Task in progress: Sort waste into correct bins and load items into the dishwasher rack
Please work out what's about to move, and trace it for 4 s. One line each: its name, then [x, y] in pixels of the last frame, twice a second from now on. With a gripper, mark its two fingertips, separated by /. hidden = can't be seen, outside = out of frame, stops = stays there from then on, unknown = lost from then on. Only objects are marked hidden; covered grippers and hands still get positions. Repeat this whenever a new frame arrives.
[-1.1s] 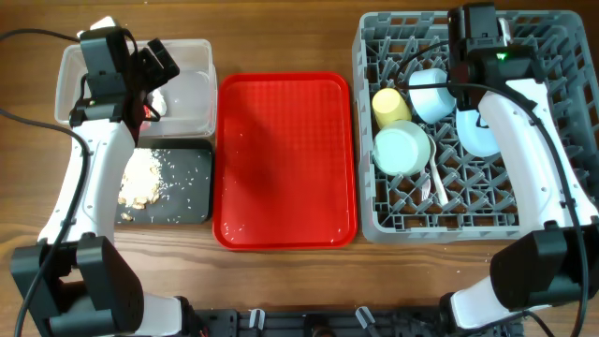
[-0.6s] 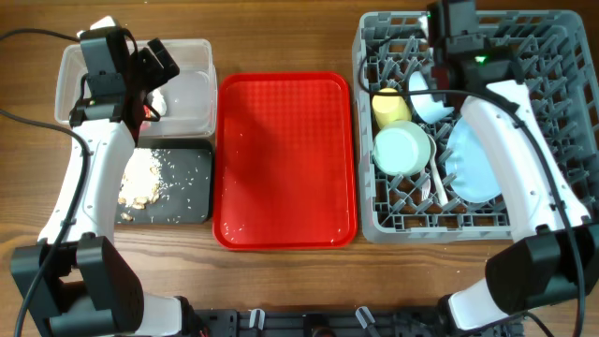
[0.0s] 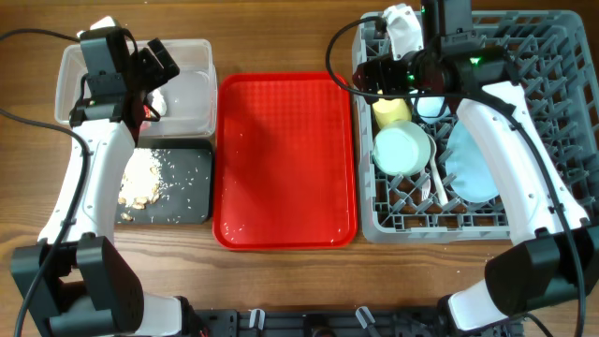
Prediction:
robot's left gripper: [121, 75]/[162, 52] [120, 75]/[162, 52] [121, 75]/[162, 52] [121, 75]/[162, 52] [95, 112]/[150, 89] [102, 171]/[156, 165] [152, 182]/[196, 174] [150, 180]/[201, 178] [150, 180]/[201, 178]
robot's right gripper: [355, 79]/[396, 61] [434, 41]/outside [426, 169]/[483, 157] [414, 177]/[464, 168] stops

